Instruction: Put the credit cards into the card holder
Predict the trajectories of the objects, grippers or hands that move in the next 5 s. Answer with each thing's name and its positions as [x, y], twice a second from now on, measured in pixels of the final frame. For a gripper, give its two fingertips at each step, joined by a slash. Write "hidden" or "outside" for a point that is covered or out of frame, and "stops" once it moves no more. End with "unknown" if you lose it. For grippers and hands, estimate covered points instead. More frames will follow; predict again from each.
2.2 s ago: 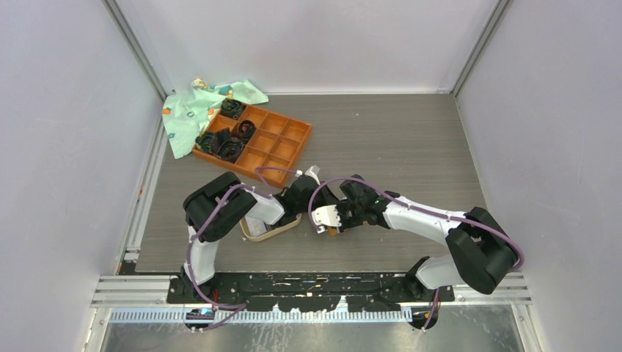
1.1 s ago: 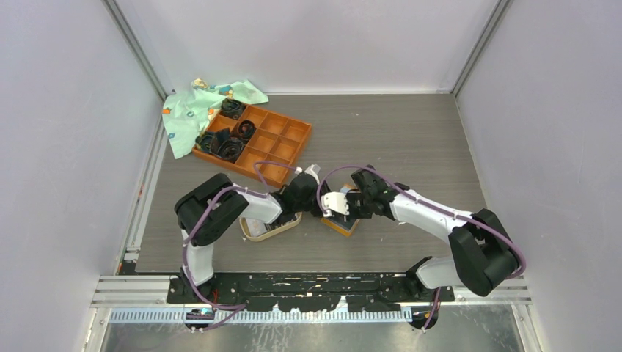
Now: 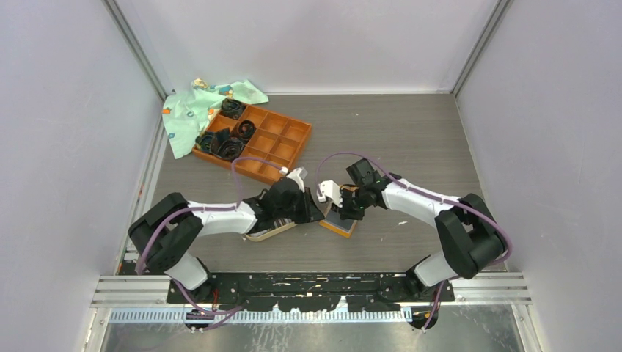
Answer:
robot's left gripper: [321, 216]/[323, 216] [330, 219]/[331, 219] [330, 219]/[331, 219] [332, 217]/[333, 217] [330, 219]/[331, 219] [333, 213]/[335, 213] [296, 200]/[314, 208] [298, 204]/[314, 211] [306, 211]/[319, 217] [324, 215]/[330, 218] [335, 210]/[342, 212]
robot's right gripper: [342, 217]/[342, 216] [339, 210]/[339, 209] [336, 199]/[337, 199] [336, 208]/[336, 208] [339, 203]/[339, 203] [344, 195]/[347, 189] [355, 199]/[359, 195] [358, 201]/[363, 198] [359, 201]/[366, 197] [357, 202]/[362, 199] [354, 203]/[359, 200]

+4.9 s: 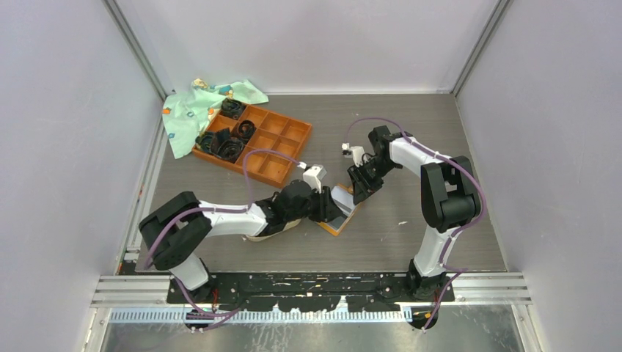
robot's right gripper: [355, 203]/[359, 200] [353, 201]/[359, 198] [353, 203]/[357, 201] [352, 204]/[355, 203] [351, 201]/[356, 199] [350, 203]/[354, 202] [350, 205]/[353, 204] [348, 205]/[351, 204] [346, 203]/[348, 202] [343, 206]/[345, 206] [346, 204]/[349, 203]

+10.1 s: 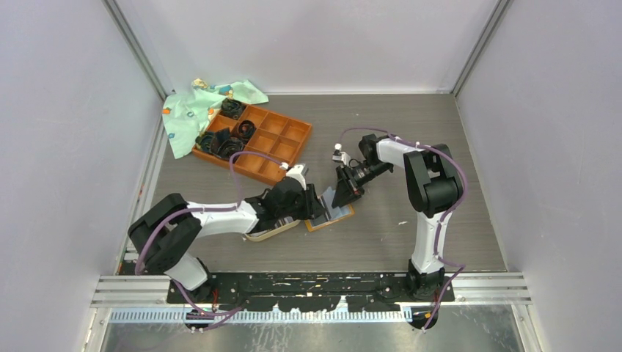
robot's left gripper: [316, 210]/[324, 210] [317, 210]/[323, 210] [317, 210]/[323, 210] [314, 213]/[321, 213] [311, 214]/[321, 214] [310, 214]/[320, 214] [306, 211]/[316, 212] [288, 210]/[300, 212] [267, 212]/[280, 213] [242, 213]/[266, 212] [236, 222]/[254, 219]
robot's right gripper: [332, 207]/[335, 207] [327, 207]/[329, 207] [327, 206]/[328, 206] [327, 206]/[328, 207] [326, 208]/[328, 208] [327, 209]/[328, 210] [338, 200]/[341, 197] [333, 216]/[334, 212] [328, 217]/[328, 214] [292, 202]/[294, 197] [279, 213]/[286, 208]

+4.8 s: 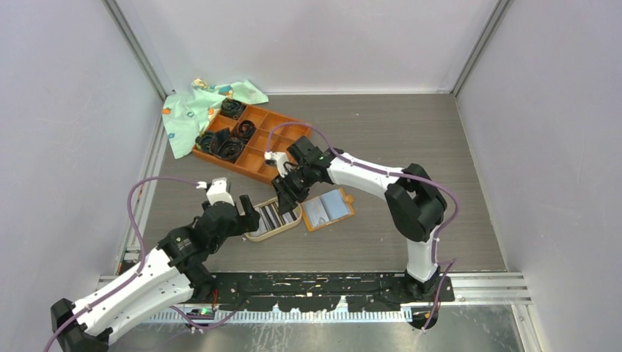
silver-white credit card: [286, 212] [286, 212] [286, 212] [286, 212] [286, 212] [286, 212] [286, 212] [288, 211] [290, 210] [292, 207] [296, 194]
robot's left gripper: [234, 217]/[258, 214] [235, 225]/[252, 222] [240, 226]/[250, 224] [242, 228]/[251, 226] [243, 229]/[251, 227] [243, 229]/[251, 227] [241, 227]/[250, 225] [241, 226]/[250, 224] [241, 227]/[250, 225] [242, 225]/[251, 223] [255, 216]/[271, 215]
robot's right gripper: [280, 212]/[285, 207] [276, 216]/[286, 210] [272, 217]/[282, 214] [267, 216]/[275, 215] [267, 223]/[276, 222] [272, 217]/[280, 217] [276, 214]/[284, 214] [279, 211]/[287, 211] [283, 206]/[289, 206] [292, 206]/[292, 206] [298, 192]/[298, 192]

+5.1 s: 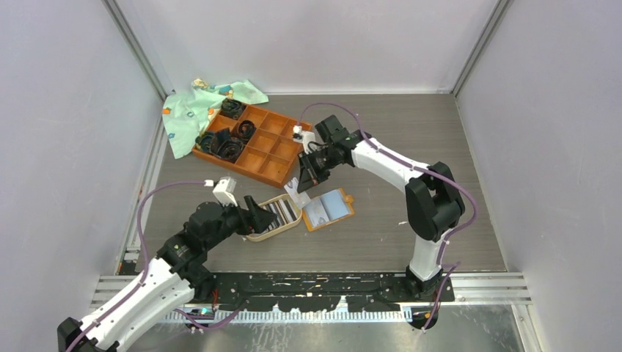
silver-white credit card: [296, 192] [297, 191] [297, 192] [298, 197] [304, 202] [310, 207] [324, 202] [330, 203] stops
robot's left gripper: [258, 215]/[276, 214] [279, 200]/[291, 203] [292, 195]/[293, 196] [295, 203]/[296, 203] [302, 214]/[303, 214] [303, 215]/[304, 216] [294, 212]/[301, 216] [315, 220]/[323, 222] [316, 211]/[324, 211] [304, 208]/[311, 207] [293, 205]/[301, 202]
robot's right gripper: [299, 190]/[299, 190] [300, 189]/[300, 189] [298, 189]/[298, 189] [305, 197]/[305, 193] [312, 203]/[311, 198] [311, 204]/[311, 204] [327, 193]/[327, 193] [333, 193]/[333, 193] stops

